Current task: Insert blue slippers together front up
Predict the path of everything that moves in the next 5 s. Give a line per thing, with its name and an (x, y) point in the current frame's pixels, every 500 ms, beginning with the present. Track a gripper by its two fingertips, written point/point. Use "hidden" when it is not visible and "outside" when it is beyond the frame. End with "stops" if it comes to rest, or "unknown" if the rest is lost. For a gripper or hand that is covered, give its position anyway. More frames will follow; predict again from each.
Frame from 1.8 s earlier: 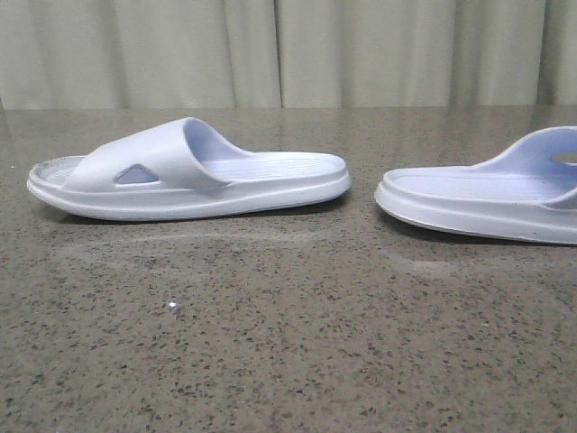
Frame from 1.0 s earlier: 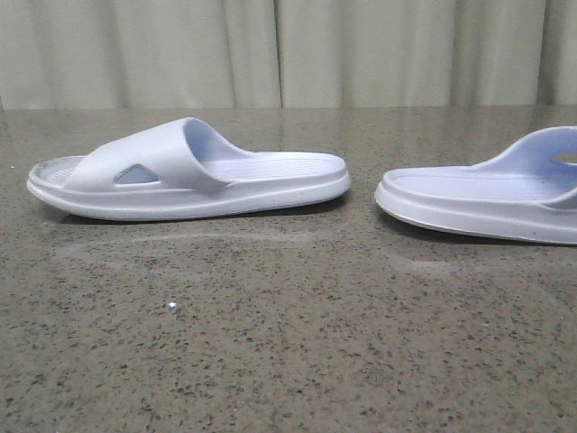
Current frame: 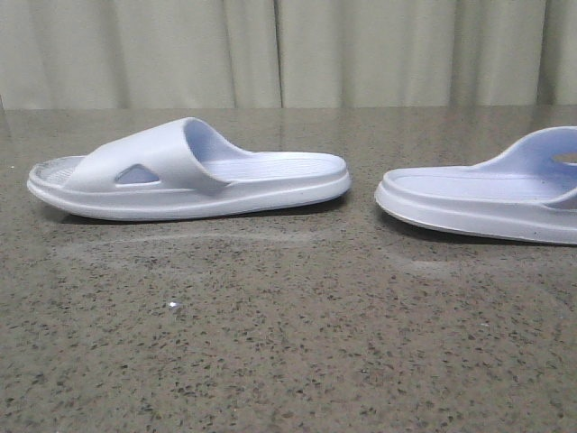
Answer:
light blue slipper: (188, 175) (188, 175) (188, 175) (188, 175) (188, 175) (188, 175) (188, 175) (194, 174) (196, 174) (172, 145) (160, 83)
left gripper: outside outside outside outside outside (10, 128)/(0, 185) (23, 147)/(0, 197) (87, 145)/(27, 201) (80, 165)/(60, 197) (56, 108)/(38, 130) outside

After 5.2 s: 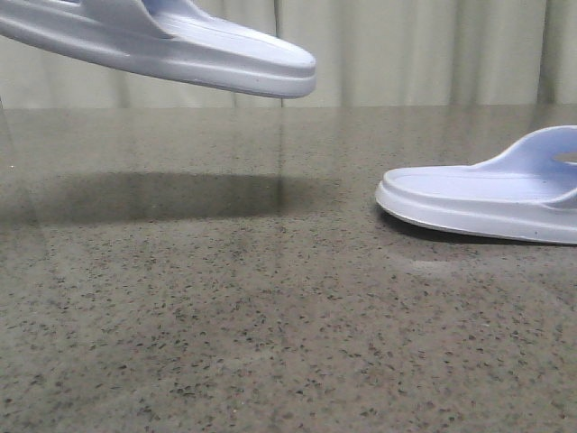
light blue slipper: (158, 46) (165, 49) (165, 50) (165, 52) (167, 49) (172, 38) (177, 28) hidden hidden (362, 8) (265, 33)

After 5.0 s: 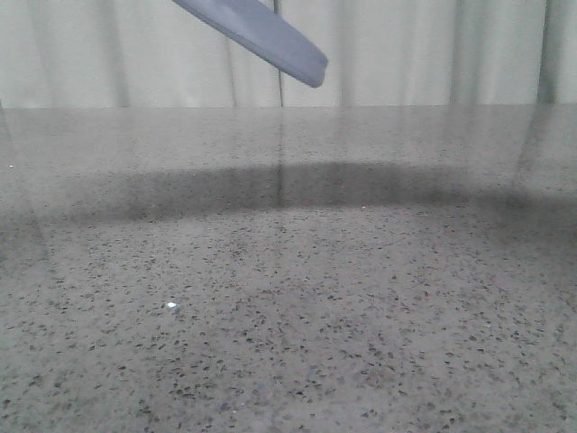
light blue slipper: (261, 33) (171, 59) (171, 64) (257, 44) (342, 20) (310, 44) (261, 119) (266, 131) (257, 173) stops
light blue slipper: hidden (303, 17) (307, 22) hidden hidden (477, 18) (414, 108) (417, 113) (391, 128) (385, 124) (389, 127)
left gripper: outside outside outside outside outside outside (148, 39)/(128, 63) (153, 61)/(133, 89) (145, 57)/(95, 134) outside outside
right gripper: outside (417, 7)/(406, 0) (455, 36)/(436, 0) outside outside outside outside outside outside outside outside

